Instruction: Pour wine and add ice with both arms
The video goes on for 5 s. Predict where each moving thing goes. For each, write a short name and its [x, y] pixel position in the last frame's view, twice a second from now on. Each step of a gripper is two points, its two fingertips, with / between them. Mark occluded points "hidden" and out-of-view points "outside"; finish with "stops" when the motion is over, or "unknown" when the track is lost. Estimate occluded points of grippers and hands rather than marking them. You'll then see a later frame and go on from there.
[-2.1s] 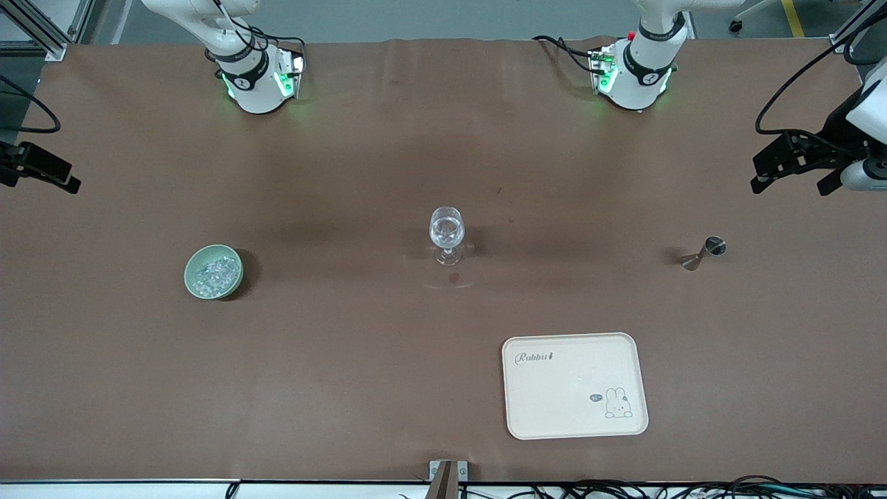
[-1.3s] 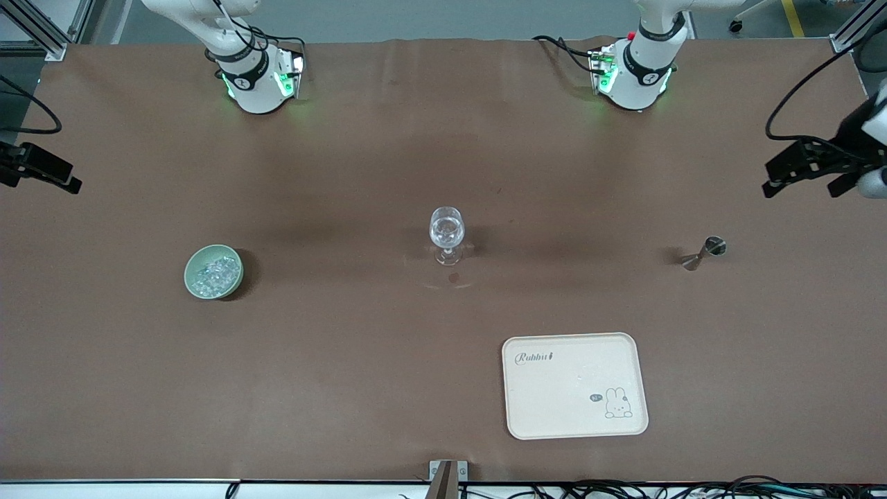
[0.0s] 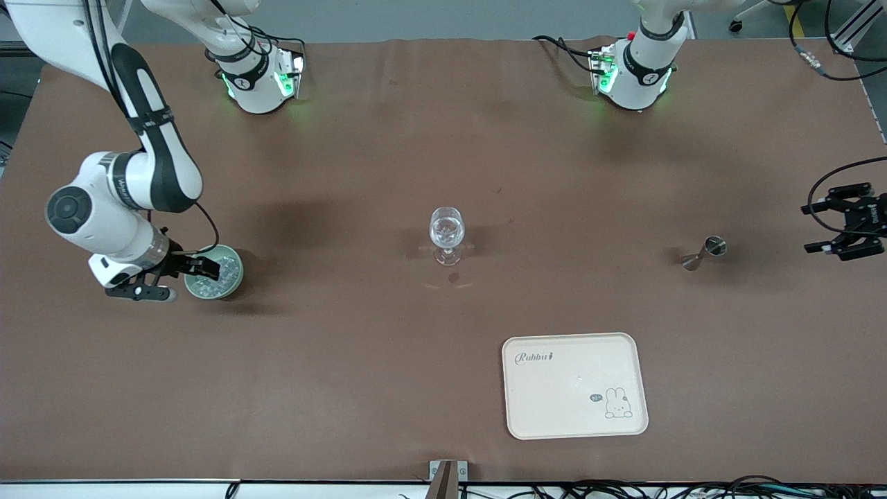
metal jigger: [704, 252] [704, 252] [704, 252] [704, 252] [704, 252] [704, 252] [704, 252] [703, 251] [706, 247] [703, 241] [694, 237]
robot's left gripper: [807, 248]/[804, 213] [766, 261]/[759, 226] [736, 267]/[728, 234] [722, 269]/[713, 235] [713, 272]/[702, 240] [703, 268]/[695, 245] [701, 264]/[696, 251] [697, 261]/[693, 253] [699, 254]/[696, 246] [708, 250]/[705, 242] [695, 244]/[692, 234]
robot's right gripper: [175, 274]/[213, 277] [192, 270]/[223, 271] [198, 270]/[220, 271] [202, 268]/[220, 269] [206, 268]/[217, 269] [196, 273]/[206, 273] [137, 266]/[150, 267] [66, 210]/[81, 211] [40, 177]/[57, 179] stops

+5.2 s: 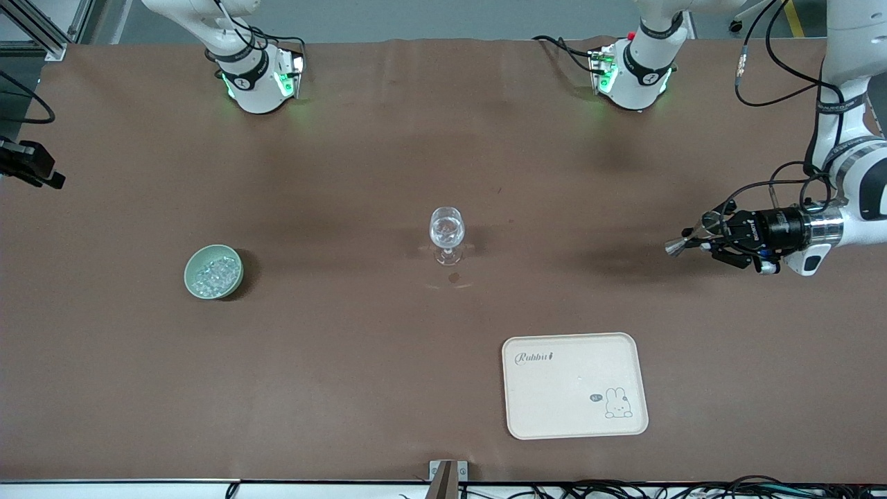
metal jigger: [692, 236] [647, 235] [588, 232] [537, 228] [499, 225] [481, 223] [472, 222] [465, 226] [461, 224] [480, 228] [529, 273]
robot's left gripper: [685, 244]/[683, 234] [649, 239]/[648, 230] [581, 238]/[580, 228] [529, 242]/[529, 232] [496, 240]/[496, 231] [482, 236]/[483, 227] [479, 237]/[480, 228] [471, 239]/[473, 231] [470, 238]/[472, 230] [479, 234]/[481, 225] [519, 282]/[518, 272]
robot's right gripper: [45, 182]/[61, 183] [45, 182]/[62, 183] [45, 182]/[62, 183] [45, 182]/[61, 183] [45, 182]/[61, 183] [45, 182]/[61, 183] [45, 182]/[61, 183] [45, 182]/[61, 183] [45, 182]/[61, 183] [45, 182]/[62, 183] [98, 186]/[114, 186]

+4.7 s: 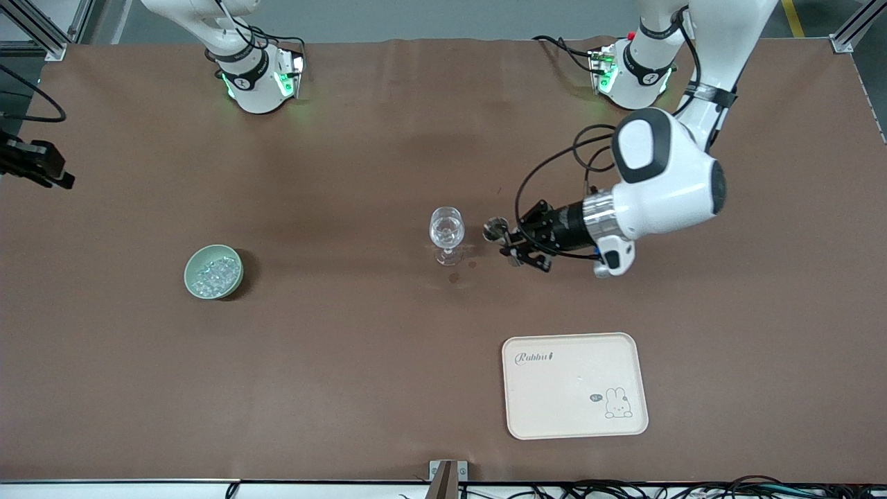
metal jigger: [500, 236] [555, 308] [574, 333] [593, 358] [602, 370] stops
robot's left gripper: [502, 251]/[502, 242] [550, 320]/[548, 309] [587, 366]/[583, 356] [602, 379]/[597, 370] [599, 384]/[594, 375] [593, 380]/[589, 371] [597, 380]/[587, 359] [629, 377]/[610, 340] [678, 363]/[673, 324] [731, 388]/[730, 348] [817, 339]/[845, 316]
robot's right gripper: [55, 183]/[71, 184] [165, 204]/[180, 205] [319, 233]/[332, 234] [404, 229]/[417, 231] [433, 216]/[445, 218] [446, 206]/[458, 208] [448, 211]/[460, 213] [448, 211]/[460, 213] [444, 209]/[457, 212] [434, 204]/[470, 212] [344, 228]/[390, 245]

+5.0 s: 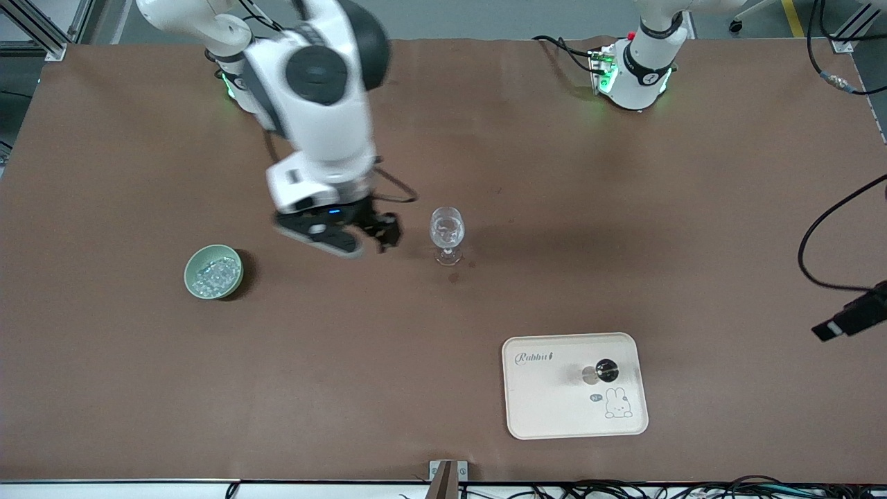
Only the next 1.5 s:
robot's left gripper: [819, 334]/[848, 313] [820, 233]/[885, 235] [767, 176]/[831, 180] [745, 172]/[810, 175]
robot's right gripper: [335, 230]/[382, 247] [143, 207]/[199, 223] [27, 176]/[84, 188] [43, 189]/[100, 197]

